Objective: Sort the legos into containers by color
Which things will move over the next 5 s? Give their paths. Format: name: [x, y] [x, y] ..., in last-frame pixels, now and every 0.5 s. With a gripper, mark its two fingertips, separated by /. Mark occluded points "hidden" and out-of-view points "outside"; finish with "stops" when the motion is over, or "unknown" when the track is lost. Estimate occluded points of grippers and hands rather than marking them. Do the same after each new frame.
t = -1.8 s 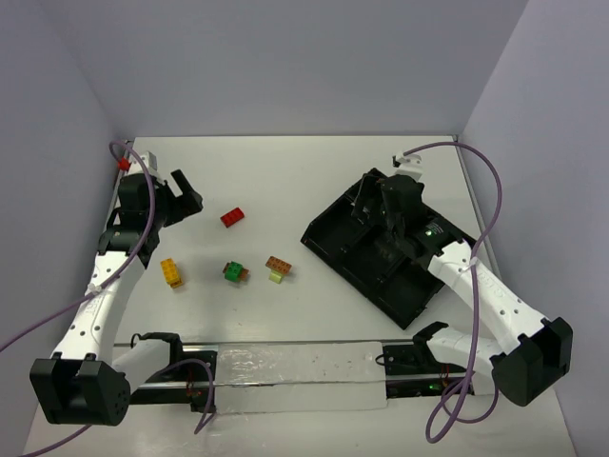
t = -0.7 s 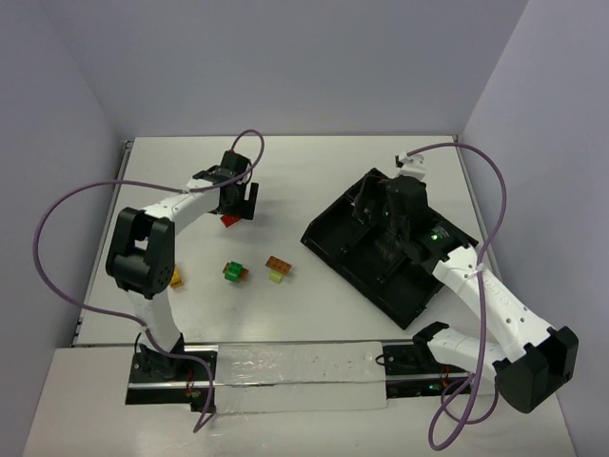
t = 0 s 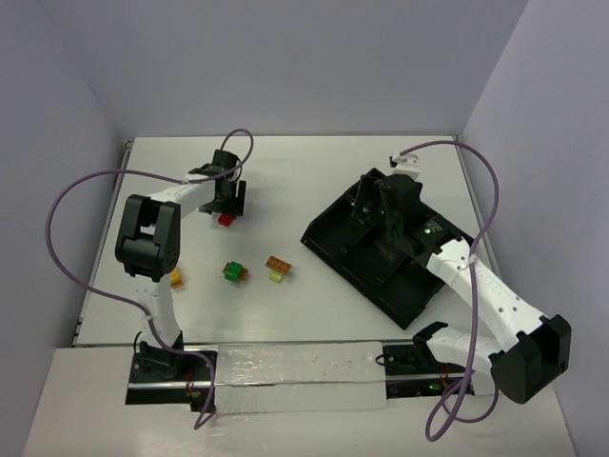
red brick: [227, 216] [243, 189] [262, 173] [283, 174] [294, 176] [296, 178] [298, 179] [321, 176] [369, 169] hidden hidden
robot's left gripper: [213, 213]/[236, 215] [224, 211]/[233, 211] [264, 161]/[270, 158] [291, 168]/[292, 165] [298, 173]/[298, 171] [298, 176]/[298, 174] [297, 175]/[297, 174] [287, 175]/[298, 171] [225, 183]/[247, 170] [205, 198]/[231, 185] [203, 199]/[230, 186]
robot's right gripper: [357, 202]/[391, 206] [356, 203]/[389, 207] [336, 205]/[367, 203] [306, 205]/[325, 196] [289, 198]/[302, 194] [286, 196]/[293, 194] [285, 195]/[289, 194] [302, 194]/[309, 194] [358, 183]/[368, 187] [369, 186]/[380, 190] [370, 187]/[381, 191]

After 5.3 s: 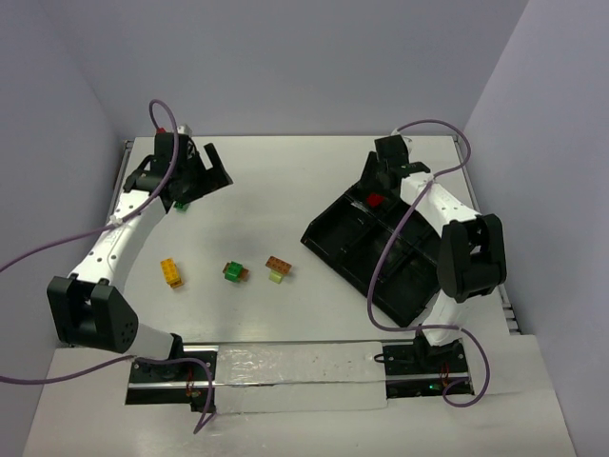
small green brick: [182, 203] [182, 203] [182, 203] [182, 203] [182, 203] [186, 203] [188, 203] hidden hidden [350, 229] [354, 226]
robot's left gripper: [202, 193]/[230, 181] [196, 190]/[225, 178] [174, 201]/[201, 188] [163, 200]/[191, 195] [171, 201]/[197, 195] [183, 208]/[198, 204] [190, 202]/[199, 199] [307, 181]/[317, 182] [339, 209]/[348, 211] [330, 209]/[352, 214] [252, 204]/[277, 204]
robot's right gripper: [365, 187]/[386, 194] [367, 178]/[390, 186] [343, 185]/[370, 191] [344, 190]/[371, 195] [343, 192]/[370, 196] [342, 192]/[369, 197] [343, 192]/[371, 196] [386, 172]/[416, 184] [414, 159]/[446, 175] [409, 165]/[442, 180] [379, 176]/[411, 185]

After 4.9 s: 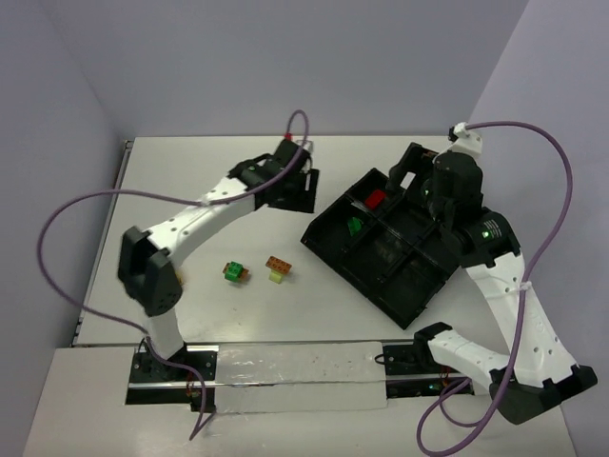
flat orange-brown brick: [278, 265] [278, 265] [278, 265] [278, 265] [278, 265] [282, 247] [305, 220] [305, 214] stops
larger lime brick: [276, 275] [276, 275] [276, 275] [278, 276] [275, 275] [275, 255] [293, 224] [292, 216] stops
small square lime brick: hidden hidden hidden hidden hidden [280, 248] [299, 222] [298, 215] stops
robot's left gripper: [289, 204]/[312, 208] [219, 247]/[245, 242] [192, 238]/[218, 229] [191, 236]/[216, 227] [191, 236]/[216, 227] [197, 233]/[219, 226] [240, 218]/[256, 212] [275, 212]/[282, 204] [282, 210]/[287, 203] [277, 211]/[286, 202] [282, 218]/[290, 210]
robot's right gripper: [393, 169]/[426, 180] [304, 227]/[333, 222] [280, 272]/[303, 255] [270, 271]/[286, 256] [269, 267]/[278, 258] [268, 259]/[277, 252] [302, 202]/[313, 203] [298, 205]/[308, 208] stops

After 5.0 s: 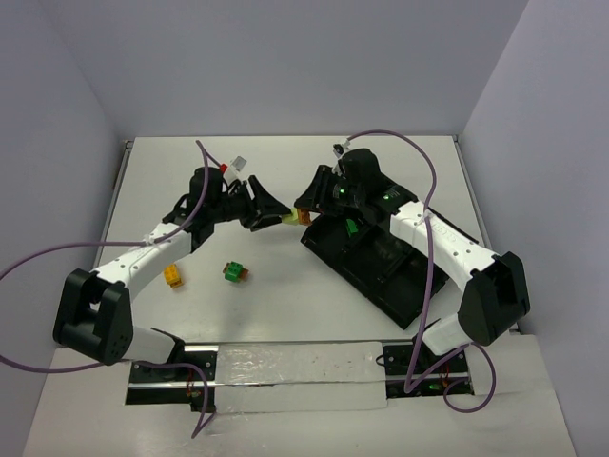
flat orange-brown brick: [304, 213] [305, 212] [310, 209] [363, 211] [404, 214] [407, 215] [405, 214] hidden hidden hidden hidden
larger lime brick: [290, 216] [292, 215] [295, 216] [287, 218] [283, 215] [283, 213] [283, 213] stops
robot's left gripper: [282, 218]/[290, 210] [290, 217]/[291, 216] [290, 218]/[291, 217] [282, 219]/[283, 218] [278, 218]/[279, 217] [278, 215]/[279, 214] [277, 215]/[278, 214] [276, 213]/[278, 212] stops
robot's right gripper: [296, 204]/[305, 207] [296, 203]/[306, 206] [303, 199]/[313, 201] [350, 184]/[362, 186] [400, 202]/[412, 207] [402, 201]/[412, 208] [403, 201]/[423, 215] [372, 186]/[394, 197] [290, 206]/[310, 206] [279, 210]/[295, 210] [276, 206]/[290, 207]

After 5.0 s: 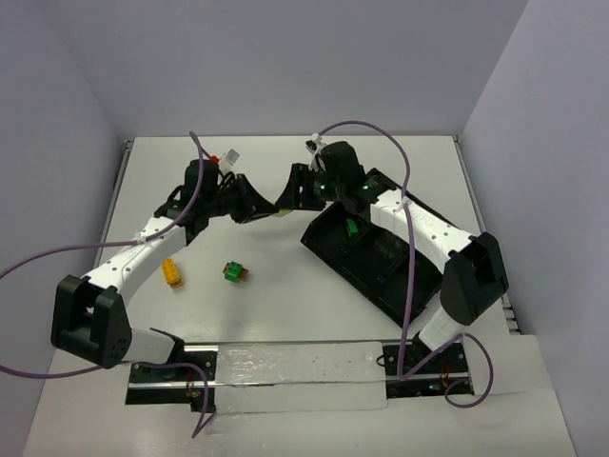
larger lime brick: [280, 209] [280, 208] [280, 209] [284, 210] [292, 208] [324, 225] [327, 229] [331, 232] [356, 244] [360, 266] [360, 272]
small square lime brick: [286, 208] [286, 207] [287, 208] [310, 211] [366, 214] [390, 242] [379, 246] [366, 253] stops
robot's left gripper: [275, 210]/[276, 209] [274, 208]/[275, 208] [273, 208]/[274, 208] [276, 212]/[277, 211] [277, 206]/[278, 206] [320, 223]/[321, 222] [325, 232]/[326, 232] [329, 232]/[330, 232] [355, 239]/[356, 239] [360, 246]/[376, 246] [337, 237]/[353, 239]
robot's right gripper: [276, 205]/[290, 206] [278, 202]/[287, 204] [275, 202]/[283, 204] [295, 201]/[303, 203] [343, 201]/[352, 204] [388, 230]/[399, 235] [371, 238]/[382, 242] [366, 237]/[388, 245] [399, 197]/[423, 208] [410, 200]/[434, 212] [405, 200]/[428, 212]

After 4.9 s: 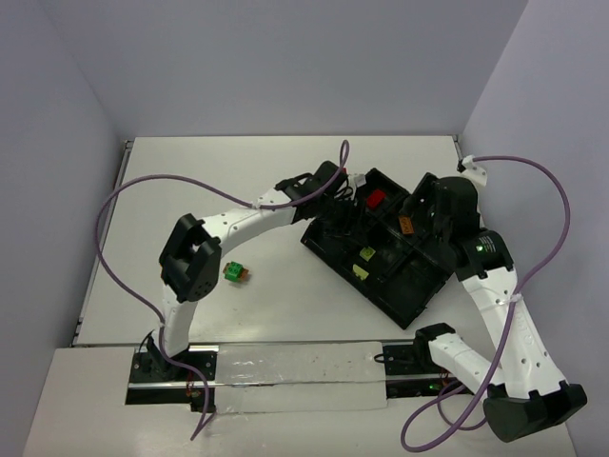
square green brick: [233, 271] [233, 271] [233, 271] [233, 271] [233, 272] [243, 263] [272, 239] [297, 216] [272, 233] [264, 236] [261, 236]
brown brick with lime piece: [237, 272] [237, 272] [237, 272] [237, 272] [235, 272] [247, 262] [279, 236] [307, 212] [282, 228] [274, 231] [275, 235]
robot's left gripper: [350, 243]/[367, 244] [249, 230]/[267, 226] [220, 262]/[251, 260] [221, 268]/[243, 268] [226, 269]/[239, 269] [240, 256]/[250, 256] [290, 210]/[297, 206] [292, 214]/[299, 210] [264, 233]/[270, 228] [259, 235]/[265, 230] [256, 234]/[263, 230]
robot's right gripper: [408, 200]/[432, 212] [389, 198]/[412, 209] [381, 198]/[404, 208] [380, 199]/[402, 208] [380, 199]/[402, 209] [375, 201]/[397, 210] [333, 202]/[354, 202] [307, 214]/[324, 216] [278, 223]/[297, 225] [265, 224]/[280, 228] [265, 225]/[274, 228]

